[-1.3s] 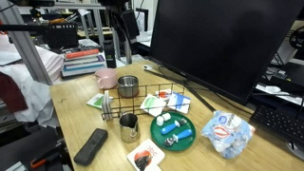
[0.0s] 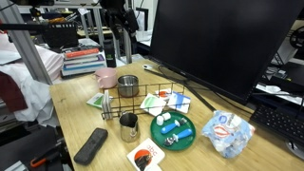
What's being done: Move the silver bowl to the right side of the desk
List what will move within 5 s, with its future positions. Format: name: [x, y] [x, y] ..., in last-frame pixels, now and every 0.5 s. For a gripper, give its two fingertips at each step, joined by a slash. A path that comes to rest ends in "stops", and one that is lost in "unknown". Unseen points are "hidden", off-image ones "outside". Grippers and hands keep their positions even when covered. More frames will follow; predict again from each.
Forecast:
silver bowl with red base: [128, 86] [128, 86] [128, 86] [128, 86] [128, 86] [128, 86] [128, 86] [131, 86] [137, 77] [153, 74] [171, 72]
gripper: [134, 42]/[119, 39] [131, 53]/[114, 51] [132, 52]/[115, 50] [133, 59]/[116, 58] [129, 71]/[113, 70] [125, 81]/[109, 81] [128, 85]/[113, 86] [127, 87]/[120, 87] [128, 76]/[126, 76] [139, 54]/[138, 54] [162, 60]/[160, 60]

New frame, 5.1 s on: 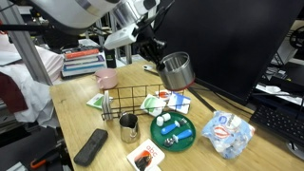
silver bowl with red base: [176, 72] [172, 80] [171, 92] [188, 123] [200, 142] [201, 149] [205, 160] [215, 163] [214, 161] stops
gripper: [163, 68]/[161, 68] [157, 78]/[156, 78] [157, 83]/[156, 83] [173, 105]/[172, 104] [191, 126]/[189, 124] [189, 128]/[188, 126] [197, 142]/[196, 140] [207, 148]/[206, 146] [211, 145]/[207, 137] [213, 142]/[201, 125] [201, 132]/[186, 112]

